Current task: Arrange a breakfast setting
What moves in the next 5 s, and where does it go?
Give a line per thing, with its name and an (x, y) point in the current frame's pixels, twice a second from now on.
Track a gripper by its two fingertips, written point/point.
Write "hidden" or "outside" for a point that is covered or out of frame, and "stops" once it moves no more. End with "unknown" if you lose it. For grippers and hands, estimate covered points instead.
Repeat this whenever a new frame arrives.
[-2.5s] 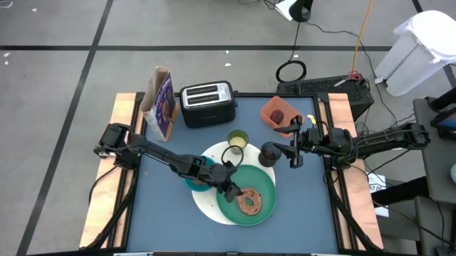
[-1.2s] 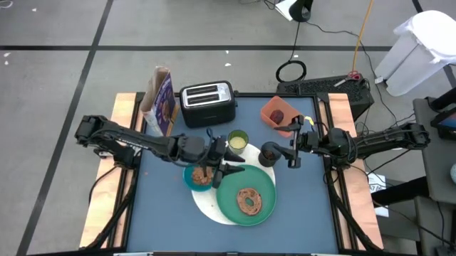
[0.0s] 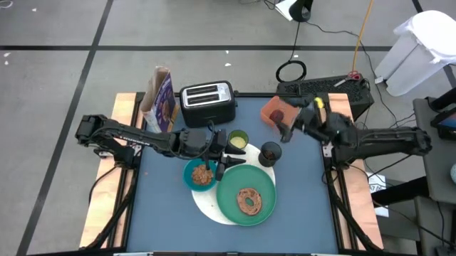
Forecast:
robot's right gripper: (270, 112)/(280, 96) (289, 74)/(305, 68) (282, 80)/(297, 78) (279, 94)/(294, 93) (279, 97)/(292, 100) (274, 107)/(287, 110) (273, 113)/(287, 115) (273, 114)/(287, 117) (274, 114)/(286, 117) (275, 116)/(285, 118) (275, 110)/(285, 112)

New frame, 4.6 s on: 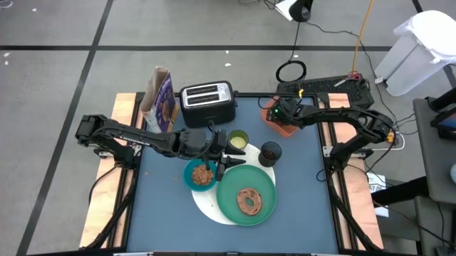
dark red apple: hidden (278, 112) (281, 107) (269, 114) (278, 129) (278, 138) (278, 146) (272, 148) (267, 148) (264, 147) (263, 149)
robot's left gripper: (245, 154)/(246, 162) (245, 154)/(246, 162) (246, 154)/(246, 161) (246, 154)/(246, 161) (247, 152)/(247, 160) (246, 137)/(249, 152) (256, 139)/(259, 155) stops
robot's right gripper: (275, 116)/(285, 118) (275, 108)/(285, 110) (276, 100)/(286, 100) (267, 118)/(269, 109) (279, 134)/(276, 122) (280, 143)/(276, 129) (279, 153)/(274, 139) (275, 156)/(270, 141) (265, 154)/(261, 139) (264, 156)/(259, 142) (264, 159)/(258, 145)

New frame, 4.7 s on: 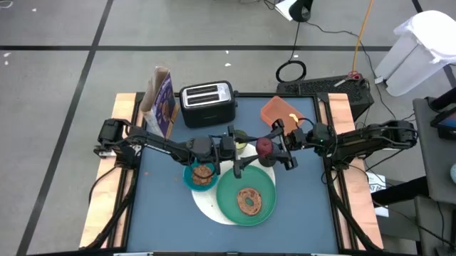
dark red apple: (264, 147) (263, 149) (262, 151) (262, 151) (262, 150) (255, 145) (234, 132) (228, 132) (221, 133) (213, 136) (208, 139)
robot's left gripper: (258, 138)/(261, 155) (258, 139)/(261, 155) (259, 142)/(261, 156) (259, 143)/(261, 156) (259, 142)/(261, 156) (252, 136)/(254, 150) (231, 123)/(234, 138) (226, 120)/(231, 133) (216, 128)/(221, 138) (205, 132)/(211, 142) (205, 135)/(211, 143)

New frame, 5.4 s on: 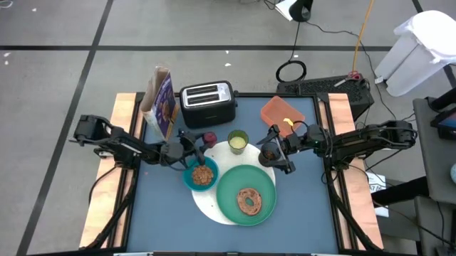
robot's left gripper: (206, 134)/(212, 142) (206, 137)/(212, 144) (202, 130)/(209, 135) (200, 129)/(207, 135) (200, 129)/(208, 135) (200, 129)/(208, 135) (199, 128)/(209, 136) (199, 128)/(209, 136) (201, 128)/(211, 133) (206, 122)/(215, 126) (218, 130)/(229, 132)

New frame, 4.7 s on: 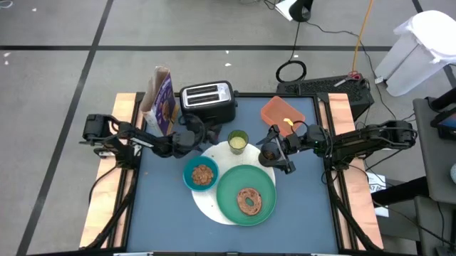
robot's left gripper: (214, 122)/(223, 125) (212, 132)/(224, 133) (201, 136)/(214, 131) (200, 136)/(212, 129) (200, 135)/(211, 129) (201, 134)/(211, 130) (202, 131)/(213, 134) (204, 128)/(214, 134) (207, 128)/(218, 133) (208, 131)/(218, 136) (208, 133)/(218, 138)
robot's right gripper: (264, 163)/(256, 144) (264, 163)/(256, 144) (264, 163)/(256, 144) (263, 164)/(256, 145) (263, 164)/(255, 145) (262, 164)/(255, 145) (262, 165)/(255, 145) (258, 155)/(255, 136) stops

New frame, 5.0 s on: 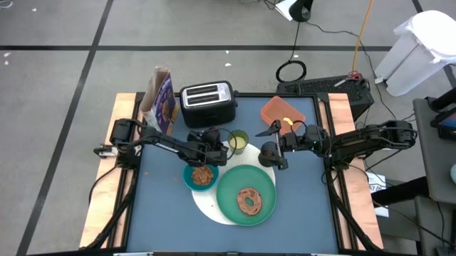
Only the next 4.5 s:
dark red apple: (212, 134) (212, 134) (212, 134) (214, 135) (218, 135) (222, 135) (225, 135) stops
robot's left gripper: (208, 133)/(218, 138) (208, 133)/(218, 138) (207, 133)/(219, 139) (208, 135)/(220, 142) (208, 137)/(220, 144) (209, 137)/(220, 146) (215, 128)/(227, 137) (220, 126)/(230, 136) stops
robot's right gripper: (258, 155)/(255, 136) (258, 156)/(255, 135) (258, 156)/(255, 136) (258, 156)/(255, 136) (258, 156)/(255, 136) (258, 156)/(255, 136) (258, 155)/(255, 135) (258, 148)/(256, 129) (258, 144)/(257, 126) (258, 144)/(257, 126)

